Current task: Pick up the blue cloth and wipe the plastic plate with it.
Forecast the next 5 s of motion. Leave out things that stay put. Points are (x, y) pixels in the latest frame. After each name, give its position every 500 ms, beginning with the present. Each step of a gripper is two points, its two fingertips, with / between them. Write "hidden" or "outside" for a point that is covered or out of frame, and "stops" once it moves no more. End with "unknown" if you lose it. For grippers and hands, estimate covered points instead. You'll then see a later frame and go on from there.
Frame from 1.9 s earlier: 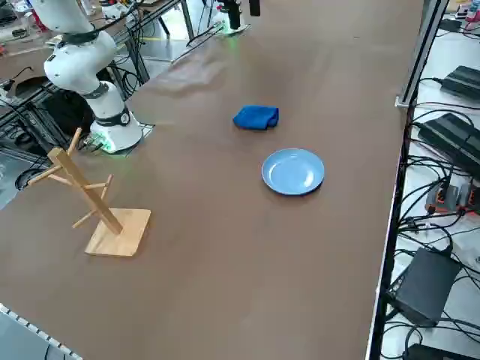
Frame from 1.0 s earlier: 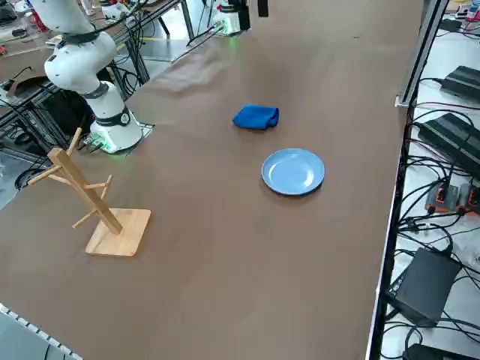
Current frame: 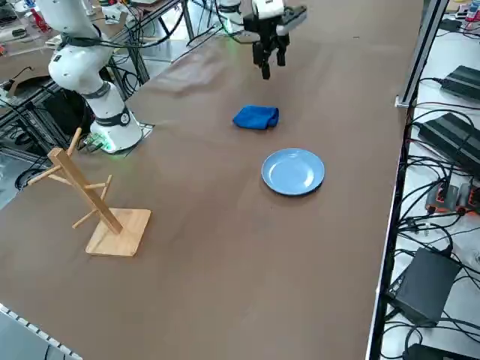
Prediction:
blue cloth: (257, 117) (257, 117) (257, 117) (257, 117) (257, 117) (257, 117) (258, 117) (262, 117) (268, 118) (274, 118) (277, 111)
gripper: (267, 79)/(282, 66) (257, 92)/(271, 80) (253, 101)/(265, 89) (253, 113)/(264, 101) (251, 117)/(263, 106) (252, 119)/(262, 109) (255, 120)/(260, 115) (260, 118)/(261, 117) (266, 120)/(267, 119) (274, 114)/(275, 113) (277, 97)/(278, 97)

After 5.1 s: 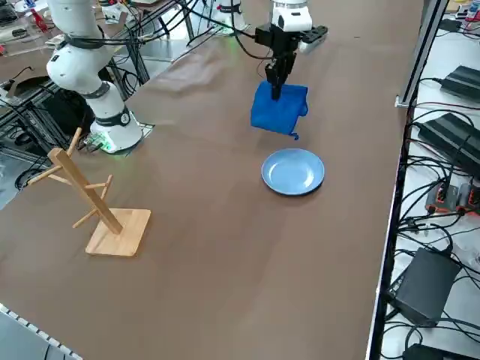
blue cloth: (278, 108) (280, 128) (281, 149) (282, 161) (282, 166) (281, 171) (282, 174) (285, 173) (287, 171) (294, 166) (302, 166)
gripper: (277, 98)/(278, 97) (278, 125)/(279, 124) (278, 144)/(279, 143) (279, 158)/(280, 157) (278, 164)/(279, 163) (279, 169)/(280, 167) (281, 170)/(282, 169) (284, 176)/(285, 175) (284, 176)/(285, 175) (292, 163)/(293, 162) (309, 161)/(309, 160)

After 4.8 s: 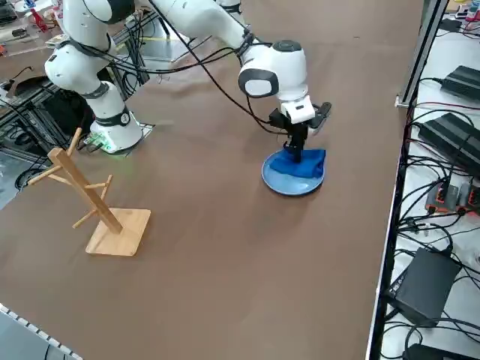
blue cloth: (299, 163) (305, 169) (304, 174) (298, 176) (297, 175) (300, 171) (304, 167) (302, 171) (300, 174) (299, 174) (299, 165)
gripper: (299, 160)/(300, 159) (310, 168)/(311, 166) (306, 177)/(307, 176) (301, 180)/(301, 178) (290, 176)/(291, 175) (293, 168)/(293, 167) (304, 167)/(305, 166) (307, 181)/(308, 179) (303, 185)/(304, 184) (297, 179)/(298, 177) (298, 167)/(299, 166)

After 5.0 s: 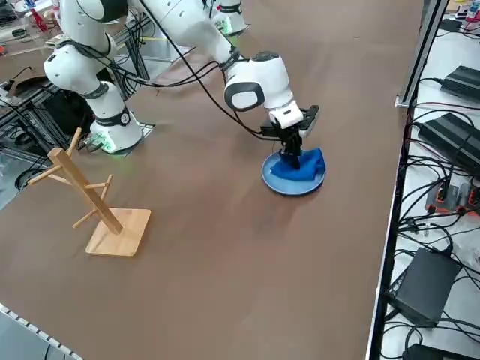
blue cloth: (299, 165) (304, 164) (307, 165) (305, 169) (302, 173) (302, 174) (305, 170) (308, 165) (304, 168) (298, 173) (296, 176)
gripper: (298, 167)/(299, 166) (304, 161)/(305, 160) (310, 165)/(310, 164) (308, 176)/(308, 175) (302, 181)/(303, 180) (299, 178)/(300, 176) (299, 170)/(300, 168) (305, 165)/(306, 164) (313, 175)/(313, 174) (306, 183)/(307, 182) (293, 177)/(293, 176)

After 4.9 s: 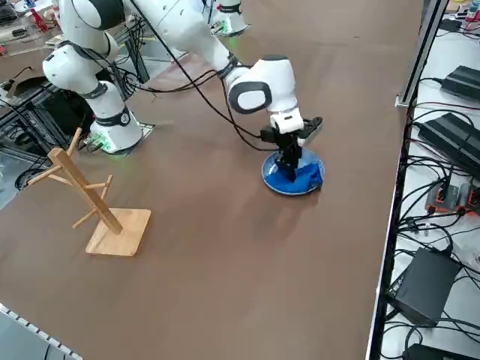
blue cloth: (294, 177) (301, 174) (308, 170) (305, 170) (298, 172) (291, 165) (286, 135) (281, 106) (271, 89) (255, 85) (246, 96)
gripper: (294, 180)/(295, 179) (294, 172)/(295, 171) (310, 170)/(310, 169) (314, 177)/(315, 176) (302, 180)/(303, 179) (292, 163)/(292, 162) (287, 128)/(287, 127) (283, 94)/(284, 93) (271, 74)/(271, 73) (255, 78)/(256, 77) (245, 90)/(246, 89)

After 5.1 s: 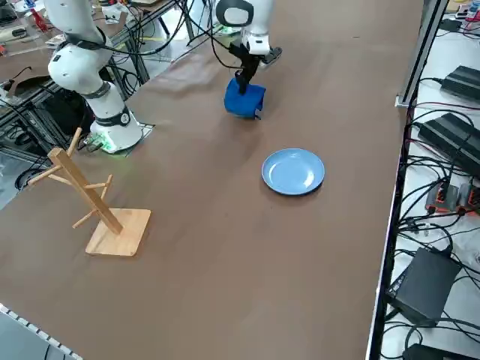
blue cloth: (244, 98) (243, 105) (243, 112) stops
gripper: (243, 92)/(244, 92) (240, 97)/(241, 96) (244, 99)/(253, 90) (257, 105)/(268, 93) (266, 121)/(276, 108) (269, 108)/(283, 95) (259, 80)/(275, 67) (256, 59)/(275, 44) (259, 53)/(278, 37) (259, 51)/(278, 35) (259, 49)/(278, 33)

